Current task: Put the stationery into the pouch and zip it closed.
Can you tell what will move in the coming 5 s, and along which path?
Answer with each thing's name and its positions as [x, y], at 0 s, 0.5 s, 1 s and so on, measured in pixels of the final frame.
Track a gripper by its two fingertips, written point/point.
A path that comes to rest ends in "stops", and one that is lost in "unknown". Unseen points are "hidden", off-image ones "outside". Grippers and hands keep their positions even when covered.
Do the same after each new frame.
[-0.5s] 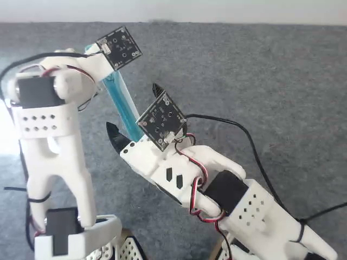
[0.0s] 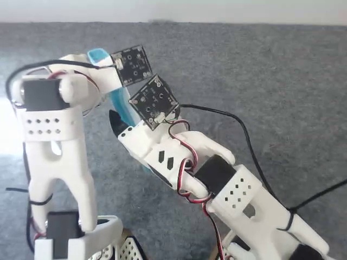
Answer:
translucent pouch with blue trim: [122, 110] [130, 111] [138, 113] [138, 111] [135, 109] [133, 107] [131, 106] [114, 97] [118, 98] [120, 100] [124, 101]
left gripper: [102, 88]/[105, 92] [117, 92]/[120, 96] [132, 96]/[135, 100] [128, 90]/[132, 94] [122, 90]/[126, 94] [114, 86]/[118, 90] [105, 72]/[110, 75] [70, 54]/[76, 58] [66, 50]/[81, 57] [79, 56]/[99, 67] [77, 62]/[97, 76]
right gripper: [110, 110]/[157, 76] [119, 111]/[162, 78] [128, 112]/[166, 81] [130, 114]/[162, 88] [130, 105]/[152, 88] [128, 99]/[145, 87] [129, 100]/[144, 90] [131, 106]/[137, 102] [131, 105]/[142, 96] [121, 108]/[131, 101] [127, 105]/[135, 99]

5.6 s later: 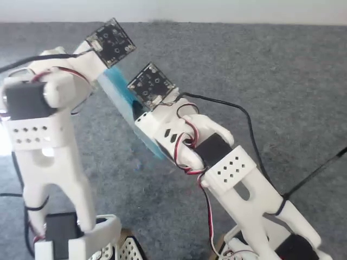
translucent pouch with blue trim: [128, 103] [135, 102] [146, 106] [163, 109] [184, 125] [191, 149] stops
green and white pen: hidden hidden hidden hidden [165, 139] [170, 150] stops
light blue pen: hidden hidden hidden hidden [168, 132] [174, 143] stops
green and white glue stick: hidden hidden hidden hidden [185, 120] [197, 142] stops
left gripper: [74, 69]/[94, 87] [63, 70]/[86, 87] [81, 80]/[108, 96] [115, 88]/[146, 104] [141, 84]/[172, 99] [135, 92]/[168, 101] [119, 120]/[154, 121] [103, 147]/[140, 141] [107, 152]/[142, 152] [110, 156]/[143, 165] [110, 156]/[143, 165]
right gripper: [134, 101]/[139, 97] [153, 108]/[158, 105] [170, 121]/[175, 117] [186, 128]/[197, 120] [207, 126]/[242, 109] [227, 132]/[277, 115] [241, 149]/[270, 140] [255, 167]/[264, 165] [258, 169]/[266, 168] stops

